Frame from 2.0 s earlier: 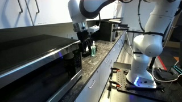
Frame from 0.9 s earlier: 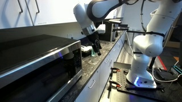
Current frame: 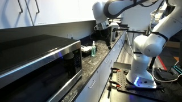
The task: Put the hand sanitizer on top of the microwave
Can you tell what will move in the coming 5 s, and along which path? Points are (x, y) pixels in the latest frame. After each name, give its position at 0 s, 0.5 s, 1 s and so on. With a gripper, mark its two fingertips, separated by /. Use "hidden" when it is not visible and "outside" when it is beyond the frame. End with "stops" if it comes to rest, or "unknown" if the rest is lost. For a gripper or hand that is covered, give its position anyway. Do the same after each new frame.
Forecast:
gripper: (109, 45)/(110, 49) (106, 41)/(106, 46) (110, 36)/(110, 39) (110, 36)/(111, 39) (108, 35)/(110, 38) (106, 36)/(109, 39) (104, 36)/(109, 38) (102, 37)/(107, 38) (103, 37)/(107, 38) (100, 38)/(105, 40) (98, 41)/(103, 43)

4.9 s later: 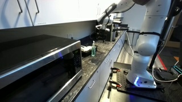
green hand sanitizer pump bottle: (94, 50) (94, 50) (94, 50) (94, 50) (94, 50) (94, 50) (94, 50) (93, 48) (92, 46) (91, 44) (89, 45)
gripper: (98, 41)/(103, 42) (95, 43)/(101, 45) (94, 43)/(100, 45) (93, 45)/(99, 46) (92, 46)/(98, 48) (93, 48)/(97, 49) (93, 48)/(96, 49) (93, 47)/(96, 48) (92, 43)/(94, 44) stops

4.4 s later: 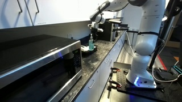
green hand sanitizer pump bottle: (91, 44) (89, 45) (88, 46) (86, 45) (86, 42) (86, 38) (84, 34) (77, 32) (73, 29) (70, 28) (67, 29)
gripper: (91, 42)/(94, 43) (90, 42)/(93, 43) (91, 43)/(93, 44) (83, 45)/(86, 46) (81, 42)/(84, 43) (85, 36)/(89, 37) (83, 32)/(86, 34) (77, 30)/(80, 32) (72, 25)/(76, 27) (70, 25)/(74, 27) (67, 24)/(71, 27)

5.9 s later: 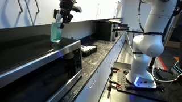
green hand sanitizer pump bottle: (57, 30) (57, 28) (57, 26) (56, 25) (56, 26) (57, 28) stops
gripper: (56, 26)/(61, 28) (56, 26)/(61, 28) (57, 22)/(62, 23) (55, 20)/(59, 21) (56, 24)/(60, 25) (57, 26)/(61, 27) (55, 24)/(62, 26) (55, 22)/(64, 24) (65, 17)/(75, 20) (73, 11)/(83, 14) (79, 17)/(90, 19)

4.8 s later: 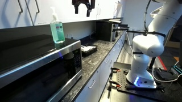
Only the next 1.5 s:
gripper: (76, 14)/(87, 17) (79, 19)/(91, 22) (81, 22)/(91, 25) (87, 30)/(96, 32)

